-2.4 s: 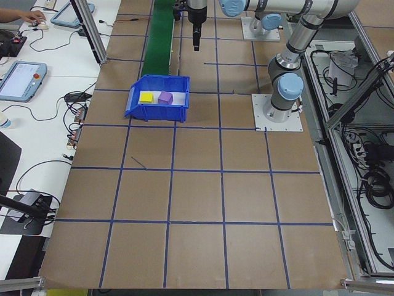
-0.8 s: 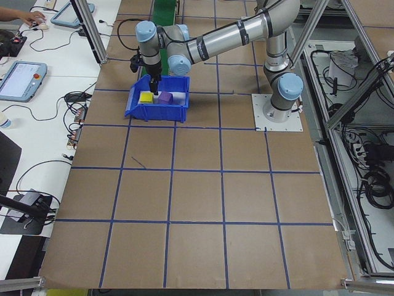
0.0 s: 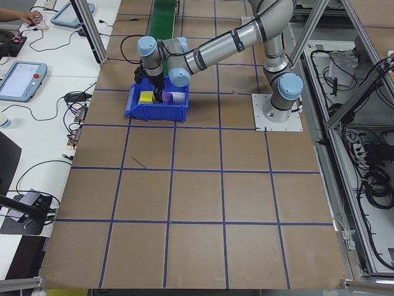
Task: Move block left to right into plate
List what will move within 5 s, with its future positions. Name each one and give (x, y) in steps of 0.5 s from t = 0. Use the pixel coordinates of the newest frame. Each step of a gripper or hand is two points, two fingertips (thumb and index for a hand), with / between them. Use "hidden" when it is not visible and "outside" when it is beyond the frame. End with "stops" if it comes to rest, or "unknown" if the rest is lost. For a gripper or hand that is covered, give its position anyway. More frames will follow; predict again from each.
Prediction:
purple block: (165, 99) (164, 98) (163, 98) (162, 97) (157, 78) (154, 63) (156, 64) (157, 64) (158, 62) (158, 57) (159, 53)
robot's left gripper: (161, 102)/(163, 89) (165, 103)/(167, 92) (168, 101)/(169, 98) (164, 93)/(164, 89) (159, 74)/(159, 70) (156, 64)/(156, 59) (158, 66)/(156, 56) (159, 66)/(158, 54) (155, 64)/(154, 51) (146, 81)/(148, 69) (144, 96)/(146, 84)

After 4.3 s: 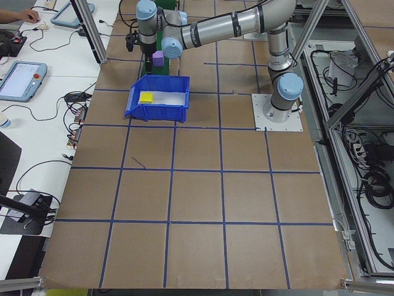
purple block: (158, 59) (158, 55) (159, 51) (159, 48) (159, 45) (160, 41) (160, 38) hidden hidden hidden hidden
yellow block: (146, 99) (146, 99) (146, 99) (147, 94) (149, 85) (152, 72) (156, 58) (156, 62) (156, 63) (156, 60) (156, 56)
human hand: (31, 22)/(39, 18) (31, 23)/(39, 19) (31, 24)/(38, 20) (31, 24)/(38, 21) (32, 24)/(39, 21) (26, 25)/(33, 22) (18, 25)/(23, 23) stops
robot's left gripper: (149, 74)/(149, 61) (145, 92)/(146, 79) (144, 102)/(145, 93) (144, 100)/(144, 98) (146, 89)/(146, 86) (149, 68)/(149, 65) (153, 60)/(153, 56) (153, 67)/(153, 57) (152, 66)/(152, 54) (162, 52)/(162, 39) (180, 45)/(180, 33)
robot's right gripper: outside outside outside outside outside outside (189, 1)/outside (187, 13)/(188, 5) (180, 19)/(181, 11) (168, 17)/(170, 9) (162, 9)/(165, 4)

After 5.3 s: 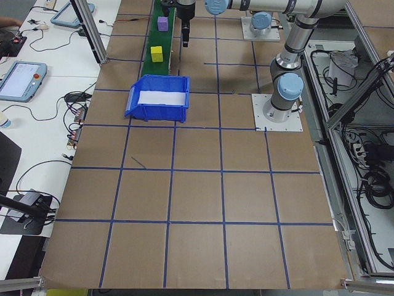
purple block: (163, 24) (163, 21) (164, 18) (164, 16) (163, 14) (163, 12) (164, 10) hidden hidden hidden hidden
yellow block: (156, 54) (157, 50) (157, 47) (158, 44) (158, 41) (159, 37) (159, 34) (160, 31) (160, 28) (161, 24) (161, 22)
robot's right gripper: (162, 7)/(164, 5) (163, 9)/(165, 9) (165, 11)/(166, 11) (165, 12)/(166, 12) (164, 12)/(165, 11) (163, 12)/(165, 11) (166, 13)/(167, 11) (169, 4)/(170, 2) outside outside outside

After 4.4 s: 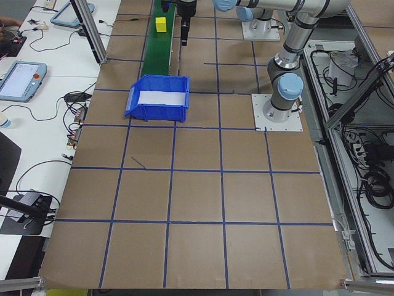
yellow block: (161, 25) (161, 22) (161, 19) (162, 17) (163, 14) (163, 11) (163, 9) (164, 7) (164, 6) hidden hidden
robot's right gripper: outside outside outside outside outside (165, 3)/outside (163, 7)/(163, 4) (162, 12)/(163, 10) (165, 7)/(165, 4) outside outside

